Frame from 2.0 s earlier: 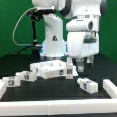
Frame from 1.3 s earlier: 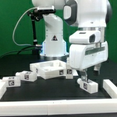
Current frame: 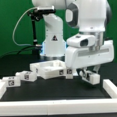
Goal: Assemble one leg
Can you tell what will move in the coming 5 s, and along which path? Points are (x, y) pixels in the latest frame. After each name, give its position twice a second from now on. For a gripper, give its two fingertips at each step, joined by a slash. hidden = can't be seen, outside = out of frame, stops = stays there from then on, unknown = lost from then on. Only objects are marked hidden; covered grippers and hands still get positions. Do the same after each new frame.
white table leg: (90, 77) (95, 73) (93, 70) (91, 73) stops
white table leg: (69, 69) (69, 69) (69, 69) (66, 69) stops
gripper: (89, 76)/(95, 74) (92, 73)/(98, 72) (91, 71)/(98, 70) (87, 72)/(98, 71) (78, 57)/(93, 55) (72, 54)/(87, 52) (51, 55)/(66, 53) (44, 61)/(58, 59) (28, 69)/(42, 67) (30, 74)/(44, 71) (35, 73)/(39, 72)

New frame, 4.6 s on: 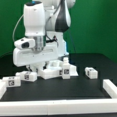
white table leg: (66, 69) (66, 69) (67, 70) (68, 71) (68, 72) (69, 72) (69, 72) (69, 72) hidden hidden hidden
white square tabletop: (52, 69) (53, 68) (55, 65) (62, 60) (68, 54) (72, 56) (74, 55) (76, 61) (79, 73) (81, 85) (84, 90)
gripper: (30, 74)/(43, 71) (35, 73)/(39, 72) (38, 68)/(39, 68) (40, 53)/(41, 52) (45, 51)/(46, 51) (49, 60)/(50, 60) (49, 57)/(51, 56) (49, 68)/(51, 67) (53, 77)/(55, 77) (53, 88)/(55, 88) (56, 95)/(58, 95)

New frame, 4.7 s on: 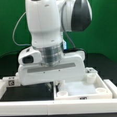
white square tabletop: (81, 89) (87, 91) (87, 92) stops
gripper: (54, 91)/(56, 91) (60, 95)/(61, 95) (56, 95)/(65, 95) (58, 86)/(78, 84) (69, 78)/(89, 75) (94, 62)/(112, 61) (92, 62)/(110, 63) (89, 63)/(105, 64) (89, 68)/(105, 69) (88, 71)/(104, 72) (87, 72)/(102, 74)

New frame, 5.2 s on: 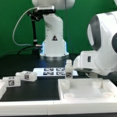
white table leg: (93, 73) (94, 66) (96, 55) (100, 55) (109, 56) (109, 63) (109, 67) (109, 79) (110, 81) (109, 82) (109, 82)
gripper: (90, 73)/(100, 74) (92, 65)/(99, 66) (93, 54)/(101, 53) (96, 51)/(106, 51) (105, 49)/(115, 48) (105, 54)/(115, 52) (103, 60)/(113, 59) (105, 70)/(115, 69) (106, 73)/(115, 71) (105, 74)/(114, 72) (103, 74)/(115, 73)

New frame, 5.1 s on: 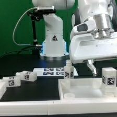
gripper: (100, 75)/outside (102, 73)/outside (96, 78)/outside (103, 77)/(113, 77) (104, 77)/(114, 78) (108, 77)/(114, 80) (104, 76)/outside (101, 78)/outside (101, 79)/outside (105, 78)/(115, 79) (105, 78)/(110, 80)

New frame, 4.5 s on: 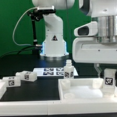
gripper: (105, 78)/(115, 79) (105, 78)/(110, 80) (101, 77)/(116, 82) (98, 78)/outside (99, 78)/outside (103, 78)/(113, 79) (108, 78)/(113, 80) (102, 78)/outside (100, 79)/outside (101, 82)/outside (105, 81)/(115, 82)

